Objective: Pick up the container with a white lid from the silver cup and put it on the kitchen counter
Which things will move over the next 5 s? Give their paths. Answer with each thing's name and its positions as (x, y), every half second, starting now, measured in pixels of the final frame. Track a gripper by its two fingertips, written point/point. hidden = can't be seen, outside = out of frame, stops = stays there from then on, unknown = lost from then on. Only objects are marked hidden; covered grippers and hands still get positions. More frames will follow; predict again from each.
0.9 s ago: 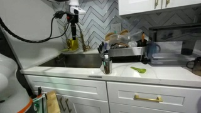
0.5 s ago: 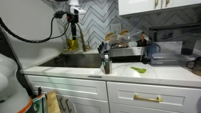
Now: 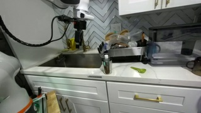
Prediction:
small green bottle with white lid: (107, 65) (107, 65) (107, 65) (107, 65) (107, 65) (107, 65) (107, 65) (107, 65) (107, 65) (108, 64) (109, 58)
gripper: (78, 48)/(80, 46) (81, 52)/(85, 51) (87, 52)/(91, 50) (96, 55)/(98, 51) (103, 57)/(105, 52) (105, 58)/(106, 53) (106, 59)/(106, 56) (106, 58)/(106, 56) (106, 58)/(107, 57) (107, 57)/(107, 56) (109, 51)/(109, 50)

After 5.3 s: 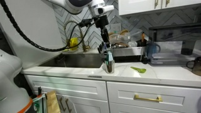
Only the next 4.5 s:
small green bottle with white lid: (110, 56) (110, 48) (114, 52) (117, 57) (121, 62) (121, 63) (121, 65) stops
gripper: (109, 47)/(109, 46) (109, 39)/(109, 38) (116, 38)/(116, 37) (121, 46)/(121, 44) (121, 53)/(121, 52) (120, 57)/(120, 55) (120, 58)/(121, 55) (121, 51)/(122, 44) (112, 37)/(109, 34) (107, 33)/(101, 32)

